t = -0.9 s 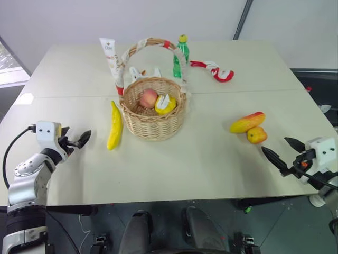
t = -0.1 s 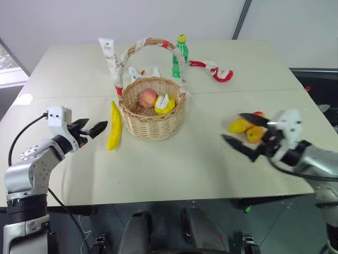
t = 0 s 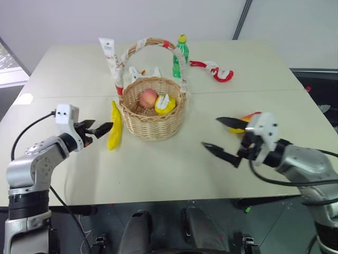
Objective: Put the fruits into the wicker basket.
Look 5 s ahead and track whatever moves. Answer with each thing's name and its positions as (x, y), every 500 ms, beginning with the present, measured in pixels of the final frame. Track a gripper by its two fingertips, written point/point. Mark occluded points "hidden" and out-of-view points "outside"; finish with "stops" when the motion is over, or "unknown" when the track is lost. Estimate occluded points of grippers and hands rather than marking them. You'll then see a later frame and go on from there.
yellow banana: (115, 126) (116, 126) (103, 128) (142, 95) (167, 105) (166, 104) (165, 104) (162, 105) (160, 106) (164, 104) (164, 104)
round orange-red fruit: (257, 135) (257, 135) (257, 135) (260, 136) (260, 136) (260, 137) (259, 138) (213, 115) (160, 96) (143, 107) hidden
yellow-red mango: (248, 122) (248, 122) (248, 122) (253, 124) (253, 124) (251, 123) (249, 121) (253, 125) (259, 134) (256, 134) (250, 129)
wicker basket: (153, 101) (153, 101) (153, 101) (160, 101) (160, 101) (158, 101) (157, 101) (156, 101) (156, 101) (156, 101) (153, 101)
pink peach: (149, 98) (149, 98) (149, 98) (156, 98) (155, 97) (154, 97) (153, 97) (152, 97) (152, 97) (151, 98) (149, 99)
yellow and white fruit: (165, 105) (165, 105) (165, 105) (172, 104) (171, 104) (170, 104) (169, 104) (168, 104) (168, 104) (167, 104) (164, 105)
left gripper: (96, 120)/(114, 123) (113, 126)/(125, 128) (104, 128)/(111, 130) (139, 95)/(151, 104) (162, 98)/(171, 104) (172, 104)/(181, 118) (182, 110)/(191, 133) (158, 108)/(171, 131) (136, 106)/(152, 125) (161, 112)/(175, 134) (173, 114)/(186, 138)
right gripper: (215, 119)/(201, 142) (190, 130)/(180, 157) (181, 130)/(172, 158) (181, 121)/(172, 149) (210, 113)/(197, 137) (232, 122)/(220, 140) (255, 130)/(242, 144) (218, 109)/(206, 122) (179, 91)/(169, 108) (234, 114)/(225, 137) (251, 115)/(243, 138)

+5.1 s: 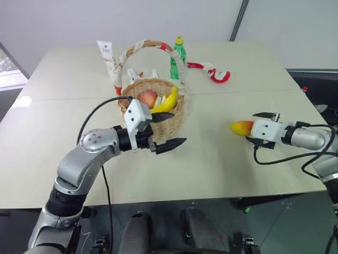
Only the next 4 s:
yellow banana: (164, 104) (163, 104) (163, 105) (162, 105) (163, 104) (179, 100) (243, 86) (267, 96) (266, 95)
yellow-red mango: (249, 128) (234, 118) (176, 107) (139, 104) (138, 104) (154, 99) (216, 84) (241, 88) (237, 88)
wicker basket: (152, 101) (152, 101) (152, 101) (152, 101) (152, 101) (167, 96) (232, 79) (256, 88) (252, 87)
pink peach: (148, 99) (148, 99) (148, 99) (148, 99) (148, 99) (163, 94) (228, 77) (252, 88) (249, 88)
yellow and white fruit: (163, 105) (163, 105) hidden hidden (164, 104) (178, 100) (241, 86) (263, 97) (259, 97)
left gripper: (175, 115)/(187, 139) (153, 112)/(168, 133) (132, 111)/(149, 130) (123, 109)/(141, 127) (133, 105)/(151, 123) (138, 105)/(155, 123) (149, 103)/(165, 121) (160, 102)/(174, 120) (126, 107)/(142, 119)
right gripper: (252, 115)/(245, 137) (238, 112)/(234, 124) (179, 89)/(175, 113) (153, 74)/(146, 102) (190, 79)/(174, 93) (204, 75)/(195, 76) (268, 62)/(265, 67) (289, 81)/(284, 77) (259, 111)/(238, 124)

